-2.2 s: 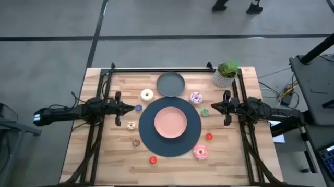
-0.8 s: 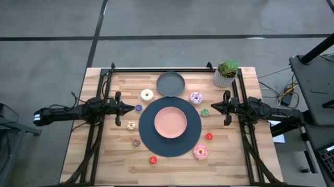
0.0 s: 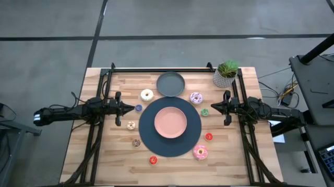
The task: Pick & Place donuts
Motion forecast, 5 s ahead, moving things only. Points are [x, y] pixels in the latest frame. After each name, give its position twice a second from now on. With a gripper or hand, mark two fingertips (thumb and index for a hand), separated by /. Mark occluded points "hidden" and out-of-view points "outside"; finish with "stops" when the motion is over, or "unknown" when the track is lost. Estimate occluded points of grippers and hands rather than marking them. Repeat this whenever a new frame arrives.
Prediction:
robot's right gripper: [211, 105]/[211, 105] [211, 105]/[211, 105] [211, 105]/[211, 105] [211, 105]/[211, 105] [211, 105]/[211, 105] [214, 102]/[214, 102] [233, 93]/[233, 93] [255, 86]/[255, 86] [290, 71]/[290, 71] [307, 51]/[307, 51] [265, 49]/[265, 49]

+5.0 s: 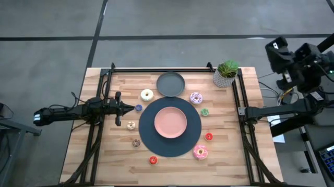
robot's right gripper: [265, 49]/[265, 49] [234, 63]/[234, 63] [215, 80]/[215, 80] [204, 88]/[204, 88] [199, 91]/[199, 91] [200, 91]/[200, 91] [200, 91]/[200, 91] [202, 92]/[202, 92] [199, 93]/[199, 93] stops

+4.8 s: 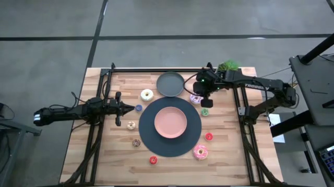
robot's right gripper: [197, 93]/[197, 93] [199, 95]/[199, 95] [200, 100]/[200, 99] [199, 102]/[199, 97] [198, 103]/[197, 96] [197, 105]/[196, 98] stops

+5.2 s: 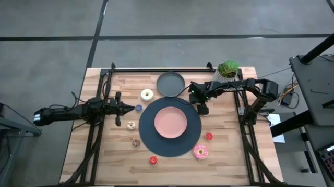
purple frosted donut: hidden hidden hidden hidden [191, 91] [183, 82] [177, 76] [173, 74] hidden hidden hidden
hand on the left: outside outside outside outside outside outside outside outside [179, 178]/[177, 174] [177, 170]/[176, 166] [178, 168]/[176, 165]
robot's right gripper: [197, 106]/[196, 100] [197, 106]/[196, 100] [196, 105]/[196, 101] [196, 104]/[196, 101] [190, 97]/[190, 94] [184, 89]/[184, 85] [177, 83]/[177, 79] [170, 79]/[171, 75] [168, 77]/[169, 74] [171, 77]/[171, 74] [171, 78]/[172, 75]

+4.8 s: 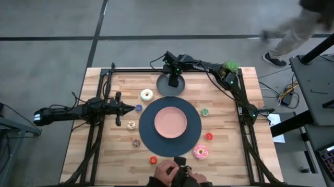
hand on the left: [178, 168]/[176, 165] [178, 170]/[176, 167] [176, 174]/[174, 171] [176, 174]/[174, 171] [176, 175]/[174, 172] [178, 178]/[176, 175] [181, 181]/[177, 178] outside outside outside outside
hand on the right: [192, 176]/[188, 168] [192, 178]/[188, 171] [191, 181]/[187, 173] [191, 181]/[187, 174] [191, 182]/[187, 174] [191, 183]/[188, 174] [192, 184]/[188, 175] outside outside outside outside
robot's right gripper: [171, 78]/[171, 75] [171, 78]/[172, 75] [169, 79]/[170, 76] [171, 81]/[171, 78] [171, 82]/[171, 78] [171, 82]/[171, 77] [170, 78]/[171, 73] [175, 82]/[175, 76] [186, 96]/[185, 90] [189, 110]/[189, 103] [193, 124]/[191, 117]

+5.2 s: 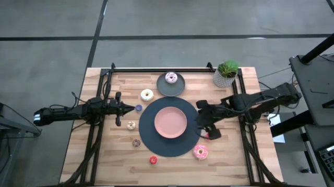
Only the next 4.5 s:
robot's right gripper: [198, 128]/[196, 121] [209, 123]/[207, 117] [210, 114]/[209, 108] [208, 112]/[207, 104] [207, 113]/[205, 104] [205, 115]/[203, 105] [205, 117]/[203, 107] stops

